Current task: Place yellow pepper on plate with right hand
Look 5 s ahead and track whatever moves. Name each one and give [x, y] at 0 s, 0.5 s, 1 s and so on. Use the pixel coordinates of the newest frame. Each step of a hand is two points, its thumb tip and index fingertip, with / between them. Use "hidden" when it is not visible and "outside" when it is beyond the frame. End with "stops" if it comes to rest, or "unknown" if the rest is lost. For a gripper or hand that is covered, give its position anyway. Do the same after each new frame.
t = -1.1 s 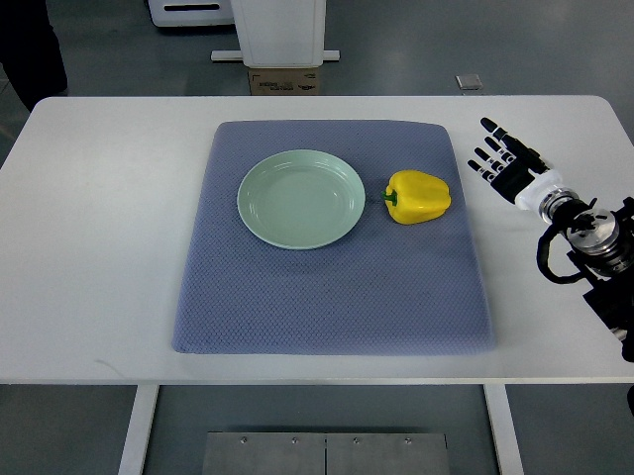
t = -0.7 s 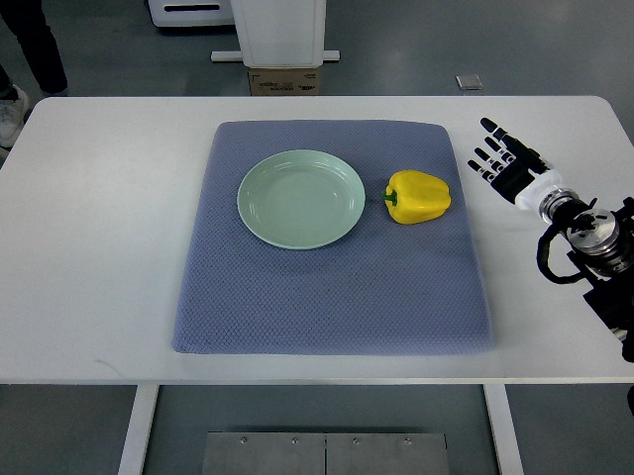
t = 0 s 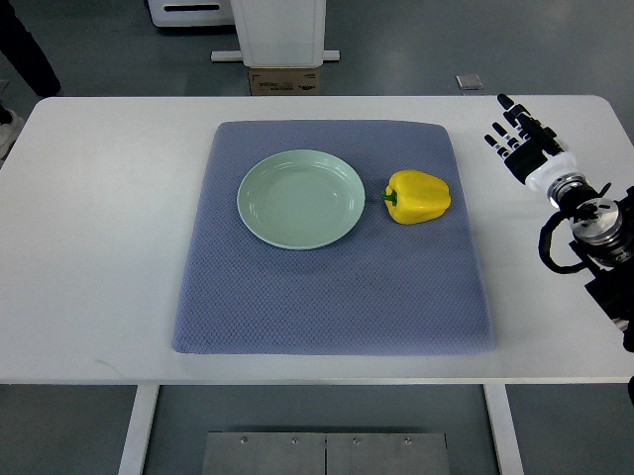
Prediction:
yellow bell pepper: [417, 197] [417, 197] [417, 197] [417, 197] [417, 197] [417, 197] [417, 197] [417, 197] [417, 197] [415, 197] [405, 191]
black and white robot hand: [499, 96]/[517, 106] [507, 73]/[529, 80] [441, 32]/[476, 2] [435, 88]/[447, 31] [445, 164]/[428, 85] [429, 199]/[402, 125] [423, 206]/[398, 135] [411, 216]/[385, 148] [406, 223]/[379, 157] [405, 219]/[381, 170] [392, 210]/[374, 171]

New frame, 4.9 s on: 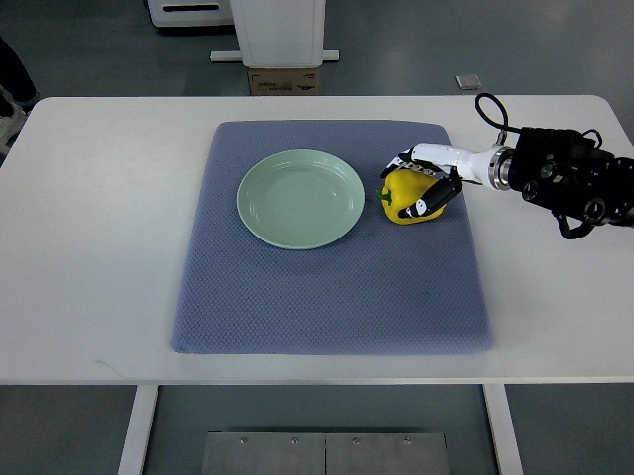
yellow bell pepper: [413, 196] [368, 168] [339, 165] [338, 173] [331, 182] [323, 188] stops
black and white robot hand: [399, 215]/[381, 176] [355, 187]/[337, 146] [324, 185]/[308, 144] [322, 192]/[307, 151] [319, 192]/[302, 131] [313, 189]/[295, 105] [301, 173]/[289, 89] [297, 150]/[299, 69] [331, 111]/[362, 58] [376, 97]/[413, 79] [409, 89]/[444, 83]

